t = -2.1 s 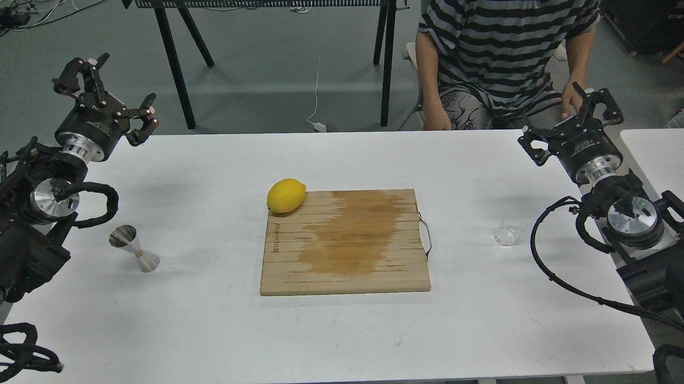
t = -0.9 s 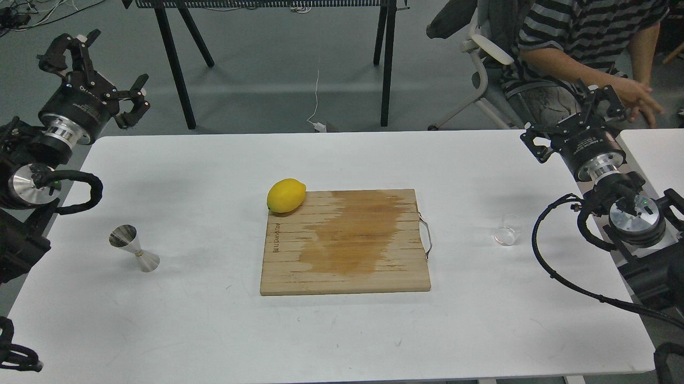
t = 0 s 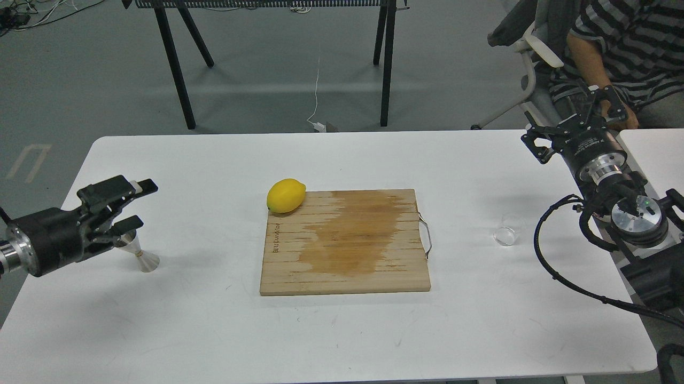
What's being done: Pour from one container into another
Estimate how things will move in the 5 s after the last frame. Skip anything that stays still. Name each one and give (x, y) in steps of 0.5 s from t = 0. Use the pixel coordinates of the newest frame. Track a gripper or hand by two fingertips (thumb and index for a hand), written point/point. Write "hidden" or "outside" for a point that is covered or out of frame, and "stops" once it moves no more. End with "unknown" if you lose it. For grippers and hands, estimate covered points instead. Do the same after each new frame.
steel jigger: (135, 249) (135, 249) (135, 249) (135, 249) (135, 249) (135, 249) (133, 246) (135, 224) (146, 183) (242, 144) (347, 180)
human hand on the left: (636, 123)/(631, 134) (658, 124)/(657, 135) (674, 125)/(673, 136) outside outside outside outside outside outside outside outside
robot's left gripper: (152, 187)/(138, 219) (158, 281)/(122, 286) (150, 274)/(110, 279) (151, 253)/(112, 259) (152, 246)/(117, 252) (149, 248)/(128, 251) (143, 248)/(143, 248) (148, 235)/(148, 235) (155, 178)/(155, 178) (252, 146)/(252, 146) (362, 187)/(362, 187)
robot's right gripper: (579, 82)/(531, 111) (581, 81)/(532, 110) (574, 83)/(528, 113) (573, 83)/(527, 113) (574, 83)/(528, 113) (575, 83)/(529, 113) (575, 83)/(528, 112) (574, 79)/(527, 109) (586, 77)/(538, 107) (610, 80)/(561, 112) (623, 91)/(575, 121)

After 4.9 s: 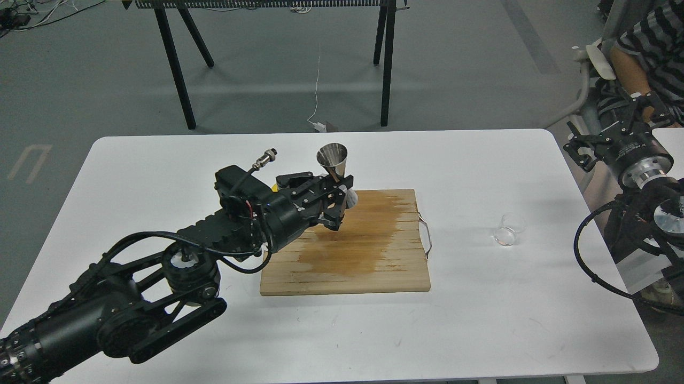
steel jigger: (338, 175) (392, 205) (372, 211) (350, 214) (350, 219) (355, 222) stops
robot's left gripper: (348, 180)/(348, 180) (399, 207)/(399, 207) (382, 214)/(382, 214) (358, 218)/(358, 218) (360, 222)/(356, 220) (370, 230)/(352, 217) (377, 238)/(346, 216) (382, 243)/(350, 218) (391, 242)/(358, 217) (363, 233)/(330, 209) (325, 228)/(293, 204)

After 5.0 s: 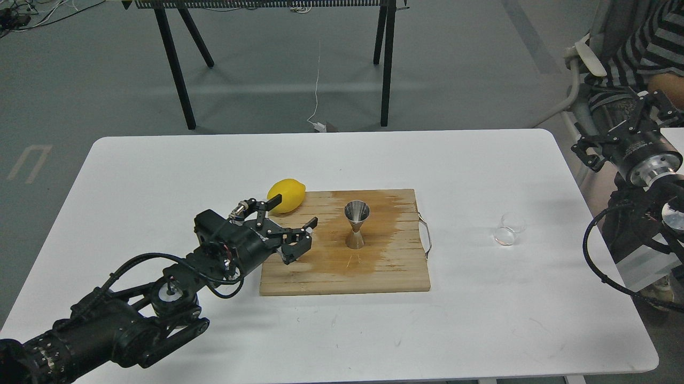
small clear glass beaker: (508, 230) (508, 230) (508, 230) (508, 230) (508, 230) (508, 230) (508, 230) (508, 230) (506, 230) (501, 227) (493, 212)
robot's left gripper: (316, 222)/(283, 200) (211, 122)/(174, 123) (110, 47)/(122, 91) (86, 53)/(114, 97) (80, 51)/(109, 96) (80, 48)/(109, 93) (77, 48)/(106, 93) (75, 46)/(104, 91) (74, 46)/(103, 91) (65, 44)/(95, 90) (60, 43)/(91, 89)
robot's right gripper: (629, 90)/(582, 122) (631, 80)/(582, 113) (618, 71)/(571, 107) (615, 89)/(572, 132) (639, 209)/(581, 227) (588, 260)/(536, 264) (559, 242)/(512, 244) (548, 230)/(503, 233) (529, 225)/(490, 230) (506, 223)/(495, 224) (495, 210)/(488, 211)

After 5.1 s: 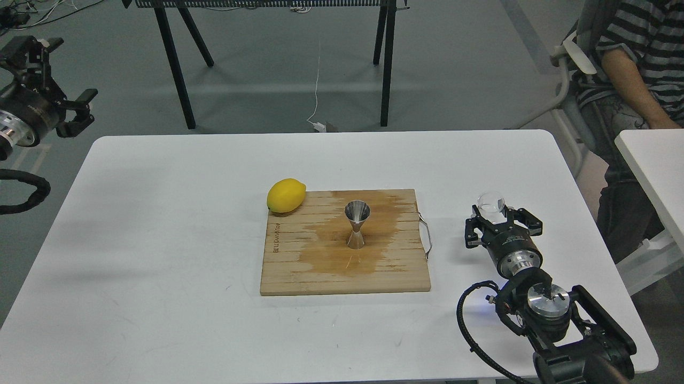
small clear glass beaker: (492, 209) (448, 182) (397, 164) (377, 167) (362, 169) (374, 174) (371, 178) (371, 178) (367, 179) stops
robot's left gripper: (60, 43)/(91, 89) (60, 42)/(91, 88) (57, 40)/(89, 87) (51, 38)/(83, 85) (50, 38)/(82, 85) (50, 38)/(82, 85) (50, 35)/(82, 82) (50, 33)/(82, 80) (48, 32)/(81, 80) (48, 32)/(81, 80) (37, 30)/(71, 78)
robot's right gripper: (492, 203)/(485, 204) (462, 162)/(454, 165) (398, 155)/(392, 160) (377, 156)/(371, 163) (365, 159)/(362, 166) (374, 164)/(372, 171) (371, 167)/(369, 175) (371, 166)/(370, 173) (369, 166)/(368, 174) stops

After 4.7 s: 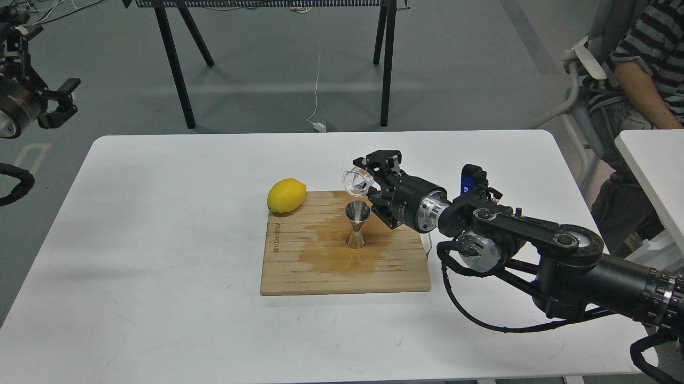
small clear glass beaker: (358, 181) (367, 180) (368, 185) (365, 185) (363, 186) (363, 186) (362, 186) (362, 185) (362, 185) (375, 156) (476, 113)
robot's left gripper: (40, 30)/(73, 78) (37, 30)/(70, 78) (36, 29)/(69, 78) (35, 29)/(69, 77) (26, 26)/(61, 75) (27, 27)/(62, 75) (27, 27)/(62, 75) (27, 27)/(63, 75) (28, 27)/(63, 75) (25, 22)/(61, 72) (20, 11)/(59, 61)
robot's right gripper: (357, 168)/(358, 175) (366, 166)/(367, 174) (367, 170)/(368, 177) (364, 169)/(366, 176) (362, 171)/(365, 178) (362, 168)/(365, 175) (361, 170)/(364, 176) (361, 169)/(364, 175) (360, 168)/(363, 174) (371, 143)/(373, 151) (463, 81)/(457, 89)

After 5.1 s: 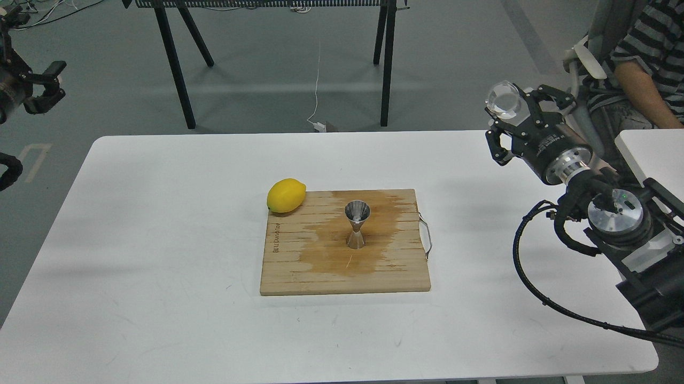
small clear glass beaker: (506, 102) (551, 161) (557, 206) (554, 214) (538, 219) (526, 223) stops
robot's left gripper: (20, 11)/(59, 61) (17, 10)/(56, 61) (11, 9)/(51, 60) (11, 10)/(51, 60) (13, 10)/(52, 61) (10, 9)/(49, 60) (8, 8)/(48, 59) (1, 5)/(43, 56) outside/(39, 50) (41, 29)/(85, 73) (95, 92)/(135, 126)
robot's right gripper: (497, 88)/(489, 95) (558, 156)/(548, 158) (557, 212)/(547, 212) (559, 209)/(547, 208) (545, 218)/(527, 216) (545, 223)/(504, 221) (544, 217)/(502, 214) (579, 200)/(532, 200) (586, 112)/(534, 129) (611, 76)/(557, 103) (583, 75)/(535, 106)

